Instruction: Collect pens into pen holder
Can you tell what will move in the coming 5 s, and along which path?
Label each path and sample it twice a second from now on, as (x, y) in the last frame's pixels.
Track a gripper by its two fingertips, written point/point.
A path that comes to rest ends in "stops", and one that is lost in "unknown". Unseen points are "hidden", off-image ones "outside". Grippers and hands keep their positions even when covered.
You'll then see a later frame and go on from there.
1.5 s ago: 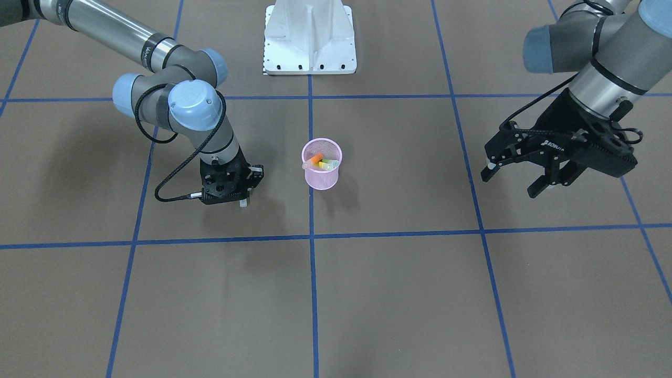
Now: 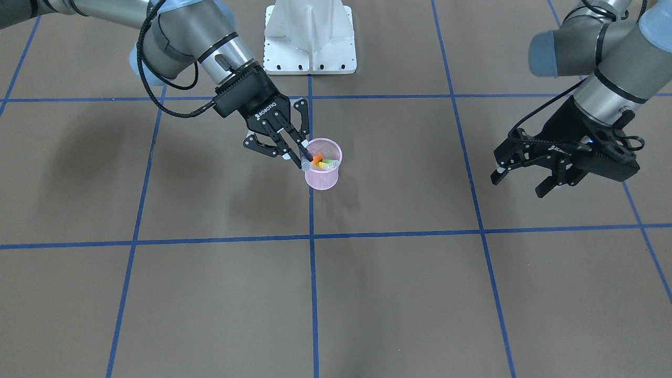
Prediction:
purple pen: (296, 153) (305, 153) (314, 153) (317, 155) (319, 156) (322, 161) (323, 167) stops
robot's left gripper: (536, 195)/(494, 182) (539, 197)/(497, 185) (539, 198)/(498, 188) (540, 199)/(499, 189) (540, 201)/(499, 191) (540, 202)/(499, 193) (554, 204)/(513, 196) (623, 207)/(573, 199) outside/(646, 186) outside outside
robot's right gripper: (310, 161)/(303, 166) (320, 157)/(314, 161) (326, 158)/(319, 163) (328, 156)/(322, 160) (334, 158)/(327, 163) (347, 146)/(321, 165) (341, 136)/(305, 160) (259, 155)/(212, 172) (102, 171)/(42, 180) outside outside

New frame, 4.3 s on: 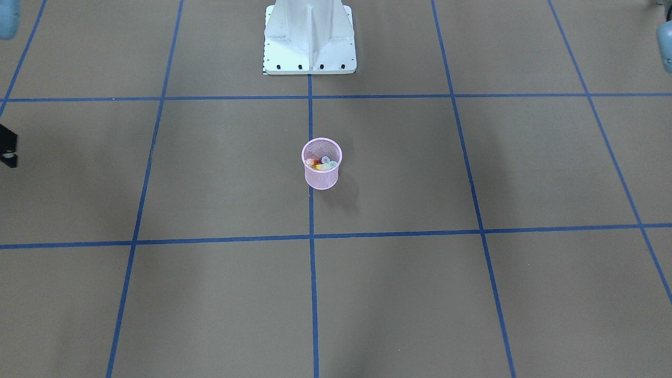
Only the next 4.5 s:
robot's right gripper: (11, 163)/outside outside outside outside outside outside outside stops

